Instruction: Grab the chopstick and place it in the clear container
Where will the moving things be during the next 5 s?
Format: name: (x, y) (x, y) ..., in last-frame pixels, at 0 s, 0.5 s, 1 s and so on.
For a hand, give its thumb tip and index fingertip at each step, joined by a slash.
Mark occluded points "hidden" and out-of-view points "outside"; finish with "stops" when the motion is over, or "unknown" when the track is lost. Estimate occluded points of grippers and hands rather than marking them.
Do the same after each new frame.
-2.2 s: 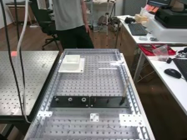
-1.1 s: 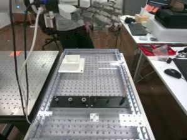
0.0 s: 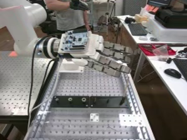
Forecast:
five-fingered robot hand: (117, 48)/(133, 52) (119, 62)/(131, 68) (121, 73)/(130, 79) (124, 77)/(132, 81) (126, 79)/(135, 82) (126, 80)/(135, 82) (124, 78)/(134, 82) (123, 78)/(132, 81) (124, 77)/(132, 81) (126, 77)/(132, 80) (127, 78)/(132, 80)
human hand in black glove on the left: (87, 5)/(89, 9) (90, 8)/(92, 13) (92, 11)/(94, 17) (94, 12)/(95, 17) (94, 12)/(95, 18) (94, 13)/(95, 18) (94, 13)/(95, 18) (94, 13)/(95, 18) (95, 13)/(96, 18) stops

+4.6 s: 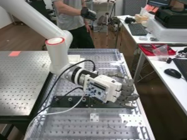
wooden chopstick: (126, 88) (126, 88) (126, 88) (125, 87) (122, 82) (120, 77) (118, 72) (116, 67) (113, 62) (111, 57) (109, 52)
five-fingered robot hand: (127, 78)/(132, 80) (127, 78)/(131, 80) (127, 79)/(131, 80) (126, 77)/(130, 79) (124, 73)/(128, 74) (122, 69)/(126, 68) (120, 65)/(124, 63) (118, 60)/(122, 58) (116, 56)/(120, 53) (114, 52)/(118, 48) (112, 47)/(116, 43)
human hand in black glove on the left: (96, 13)/(96, 18) (96, 13)/(96, 18) (95, 13)/(96, 19) (95, 13)/(96, 18) (95, 11)/(96, 16) (95, 10)/(95, 15) (94, 8)/(95, 13) (94, 7)/(95, 11) (94, 5)/(94, 10) (94, 4)/(94, 8) (93, 2)/(94, 6)

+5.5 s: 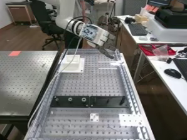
wooden chopstick: (106, 47) (106, 51) (106, 55) (106, 56) (107, 56) (106, 57) (107, 62) (107, 66) stops
five-fingered robot hand: (110, 43)/(114, 38) (112, 48)/(116, 44) (113, 52)/(117, 50) (114, 53)/(118, 50) (115, 53)/(119, 50) (114, 53)/(119, 51) (114, 54)/(119, 51) (114, 54)/(120, 53) (114, 50)/(120, 47) (117, 36)/(127, 39) (119, 28)/(131, 28)
human hand in black glove on the left: (93, 1)/(93, 5) (93, 3)/(93, 7) (93, 5)/(93, 10) (94, 5)/(94, 10) (95, 6)/(94, 11) (95, 6)/(94, 11) (95, 6)/(94, 12) (95, 5)/(95, 11) (95, 3)/(96, 9) outside outside

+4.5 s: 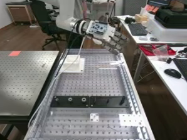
five-fingered robot hand: (117, 36)/(127, 39) (119, 28)/(131, 28) (122, 20)/(135, 18) (128, 16)/(142, 12) (137, 22)/(152, 20) (145, 20)/(162, 18) (145, 19)/(162, 18) (146, 19)/(162, 17) (146, 18)/(162, 16) (145, 18)/(162, 15) (145, 17)/(161, 15)

